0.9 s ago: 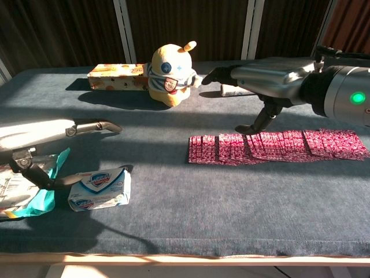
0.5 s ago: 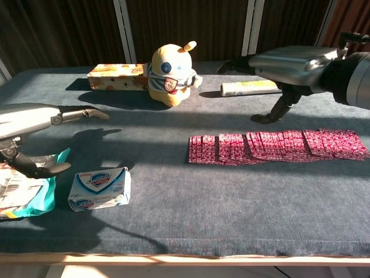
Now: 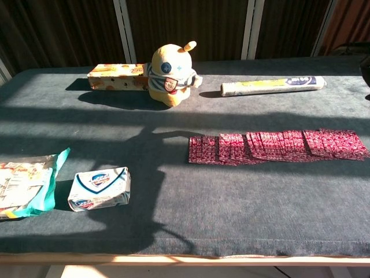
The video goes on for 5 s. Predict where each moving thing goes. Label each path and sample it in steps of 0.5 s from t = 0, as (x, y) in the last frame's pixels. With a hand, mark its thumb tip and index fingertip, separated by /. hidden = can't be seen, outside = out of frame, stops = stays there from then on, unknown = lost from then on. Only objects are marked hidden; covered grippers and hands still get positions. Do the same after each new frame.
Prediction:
red patterned playing card: (350, 145) (350, 145) (350, 145) (352, 146) (363, 153) (369, 156) hidden hidden hidden hidden hidden
red patterned playing card: (343, 145) (343, 145) (343, 145) (343, 145) (343, 145) (343, 145) (343, 145) (343, 145) (347, 145) (369, 133) hidden
right robot hand: outside (369, 142)/(345, 117) (369, 156)/(345, 136) (369, 162)/(343, 141) outside outside outside (369, 157)/(334, 137) (369, 163)/(338, 141) outside outside

